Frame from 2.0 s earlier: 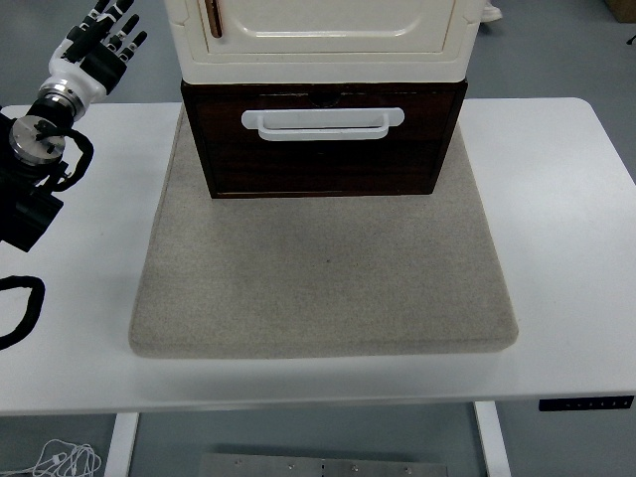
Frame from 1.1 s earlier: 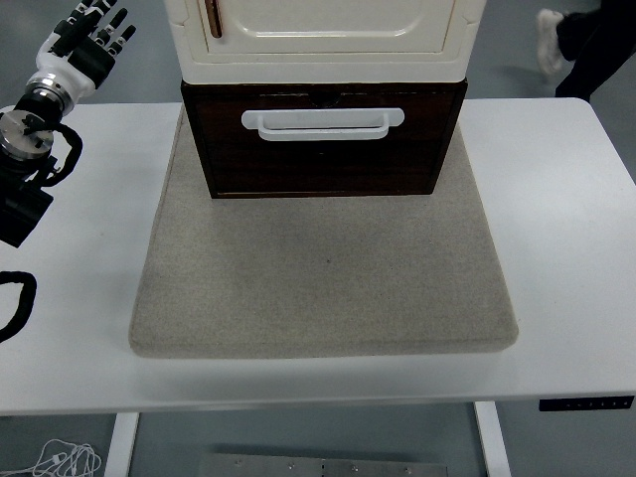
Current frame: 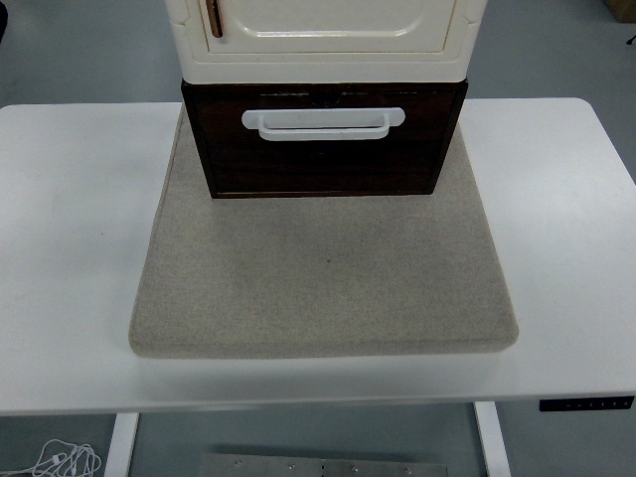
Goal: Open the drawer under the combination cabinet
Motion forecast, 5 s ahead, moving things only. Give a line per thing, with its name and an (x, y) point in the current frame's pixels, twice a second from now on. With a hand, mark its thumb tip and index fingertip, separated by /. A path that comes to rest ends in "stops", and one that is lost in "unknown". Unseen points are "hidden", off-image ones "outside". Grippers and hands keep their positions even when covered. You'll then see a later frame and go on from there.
left robot hand: outside outside outside (279, 100)/(325, 6) (262, 153)/(325, 73) (259, 174)/(313, 99) (273, 168)/(321, 95) (287, 179)/(329, 108) (296, 184)/(337, 115) (300, 186)/(340, 117) (308, 186)/(347, 117)

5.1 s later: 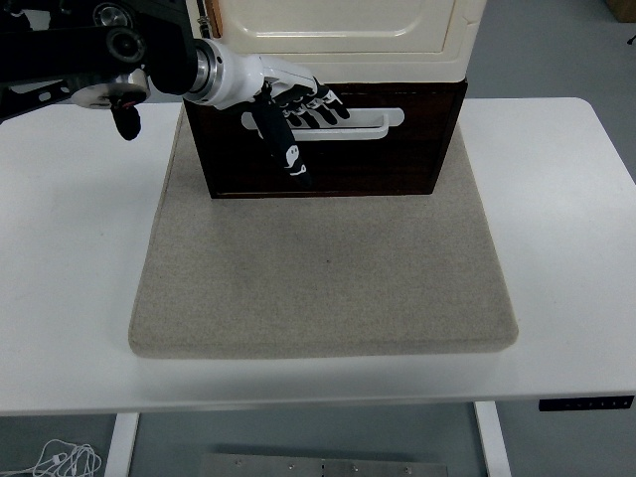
dark wooden drawer with white handle: (324, 120) (324, 120) (325, 122) (326, 127) (327, 133) (327, 138) (327, 141) stops
left robot hand: (309, 186)/(348, 117) (313, 187)/(350, 121) (322, 196)/(361, 130) (322, 202)/(367, 138) (320, 212)/(372, 149) (317, 217)/(375, 157) (314, 222)/(378, 163) (310, 228)/(380, 171) (343, 193)/(429, 124) outside outside

